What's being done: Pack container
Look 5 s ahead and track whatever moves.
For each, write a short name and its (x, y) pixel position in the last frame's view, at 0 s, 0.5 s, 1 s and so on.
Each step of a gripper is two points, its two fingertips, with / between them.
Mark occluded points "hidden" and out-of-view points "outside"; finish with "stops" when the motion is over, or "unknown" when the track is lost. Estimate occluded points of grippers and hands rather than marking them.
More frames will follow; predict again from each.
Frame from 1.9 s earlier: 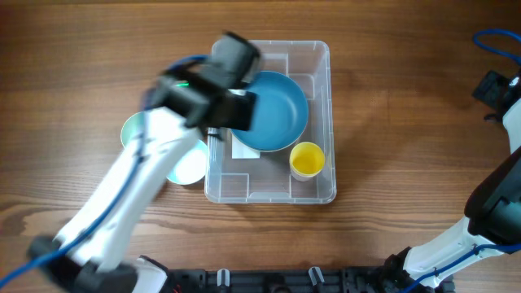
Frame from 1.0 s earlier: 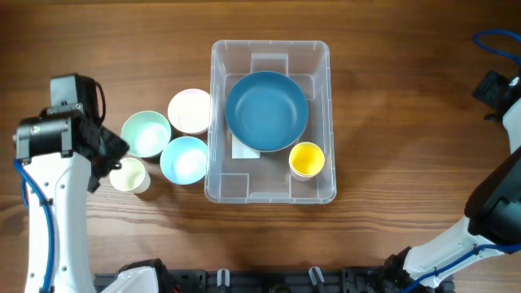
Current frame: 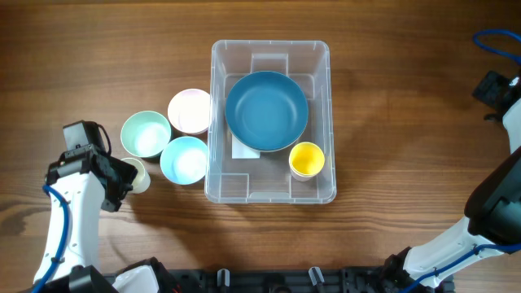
pale cream cup: (133, 176) (133, 173) (167, 142) (207, 107) (241, 99) (267, 122) (293, 144) (304, 150) (306, 150) (307, 154) (307, 158)
robot's left gripper: (117, 198)/(127, 179) (123, 188)/(124, 187) (110, 177)/(110, 177) (132, 93)/(132, 93) (260, 107)/(260, 107) (295, 132)/(295, 132) (286, 142)/(287, 142) (288, 140)/(289, 140) (293, 141)/(293, 141) (283, 145)/(294, 149) (238, 122)/(260, 125)

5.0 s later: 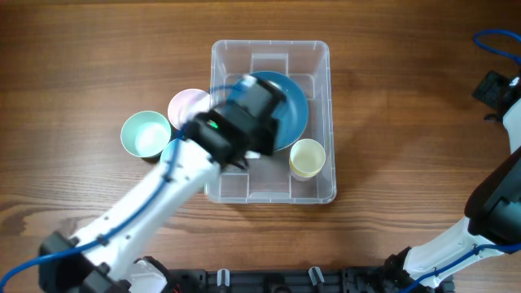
mint green bowl: (146, 134) (146, 134) (146, 134) (146, 134) (146, 134) (146, 135) (135, 137) (144, 123) (219, 135) (255, 161) (252, 167)
robot's left gripper: (247, 126)/(268, 130) (100, 134)/(122, 115) (115, 168)/(132, 145) (123, 164)/(139, 142) (132, 159)/(149, 143) (139, 162)/(149, 150) (130, 161)/(130, 161) (114, 132)/(114, 132) (215, 144)/(215, 144) (230, 166)/(231, 166) (216, 162)/(236, 159)

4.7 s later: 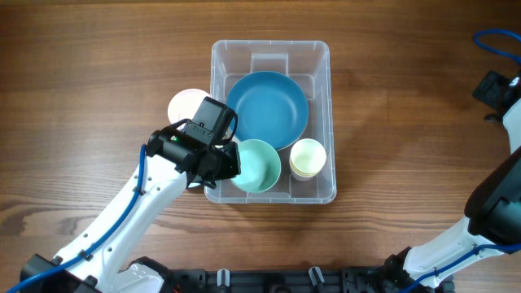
mint green bowl: (255, 166) (250, 168) (245, 170) (243, 171) (243, 171) (243, 171) (243, 171) (243, 171) (243, 171) hidden hidden
light blue bowl: (188, 163) (188, 163) (188, 163) (188, 163) (188, 162) (174, 146) (218, 143) (251, 150) (254, 156) (246, 165) (243, 170)
robot's left gripper: (224, 167)/(233, 166) (195, 147)/(216, 141) (126, 169)/(153, 145) (153, 187)/(175, 168) (172, 179)/(175, 177) (160, 174)/(160, 173) (192, 137)/(192, 137) (235, 157)/(236, 157) (231, 160)/(232, 160) (221, 162)/(232, 160) (192, 130)/(215, 124)

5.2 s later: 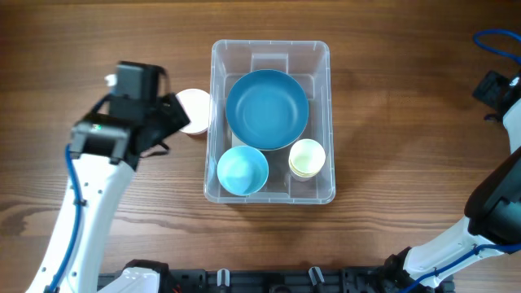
pale pink bowl: (191, 112) (191, 112) (192, 112) (193, 101) (210, 110) (245, 142) (248, 151) (246, 167) stops
robot's left gripper: (152, 124)/(177, 109) (153, 125)/(173, 107) (171, 131)/(179, 124) (159, 124)/(159, 124) (203, 122)/(203, 122) (223, 150)/(223, 150) (221, 156)/(224, 155) (214, 155)/(223, 153) (227, 143)/(227, 143) (252, 148)/(252, 148) (258, 140)/(258, 140)

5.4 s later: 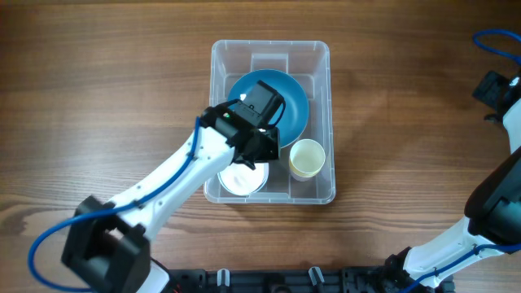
robot's left gripper: (267, 152)/(267, 152) (272, 149)/(272, 149) (249, 156)/(249, 156) (250, 156)/(250, 156) (268, 150)/(268, 150) (179, 110)/(197, 101) (103, 120)/(133, 86) stops

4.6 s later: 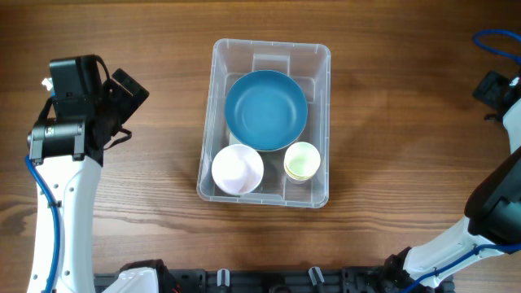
robot's right gripper: (490, 86)/outside (491, 85)/outside outside outside (494, 121)/outside (421, 126)/(471, 132) (401, 141)/(449, 142) (385, 145)/(426, 149) (378, 151)/(422, 152) stops

